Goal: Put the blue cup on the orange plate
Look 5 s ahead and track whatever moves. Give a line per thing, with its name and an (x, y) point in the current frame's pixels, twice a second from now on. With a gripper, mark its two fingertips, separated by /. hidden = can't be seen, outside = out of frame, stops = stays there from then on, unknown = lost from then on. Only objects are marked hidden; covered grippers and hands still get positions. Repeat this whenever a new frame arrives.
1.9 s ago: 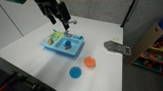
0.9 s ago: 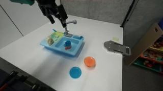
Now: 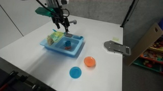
small blue cup: (68, 43) (68, 43) (68, 43) (68, 43) (68, 43) (68, 43) (68, 43) (68, 43) (69, 40) (69, 35) (76, 38)
gripper: (67, 32)/(59, 29) (67, 37)/(61, 34) (69, 40)/(63, 37) (71, 42)/(65, 39) (71, 44)/(65, 41) (71, 43)/(65, 41) (70, 43)/(67, 41) (70, 43)/(67, 41) (70, 39)/(67, 38) (70, 33)/(67, 32) (76, 35)/(72, 34)

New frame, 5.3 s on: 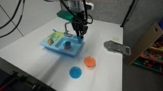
small blue cup: (80, 40) (87, 47) (90, 50) (91, 54) (90, 57) (89, 58) (90, 57) (90, 58) stops
gripper: (82, 39)/(79, 37) (89, 46)/(86, 43) (92, 50)/(89, 47) (93, 54)/(89, 51) (92, 58)/(89, 55) (91, 58)/(88, 55) (92, 58)/(89, 55) (92, 58)/(89, 55) (92, 58)/(89, 56) (92, 59)/(88, 55) (94, 58)/(87, 52)

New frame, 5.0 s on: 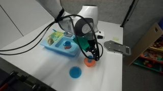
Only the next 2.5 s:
gripper: (94, 58)/(87, 52) (93, 50)/(85, 45) (88, 38)/(77, 35) (73, 17)/(60, 16) (54, 1)/(38, 1) outside

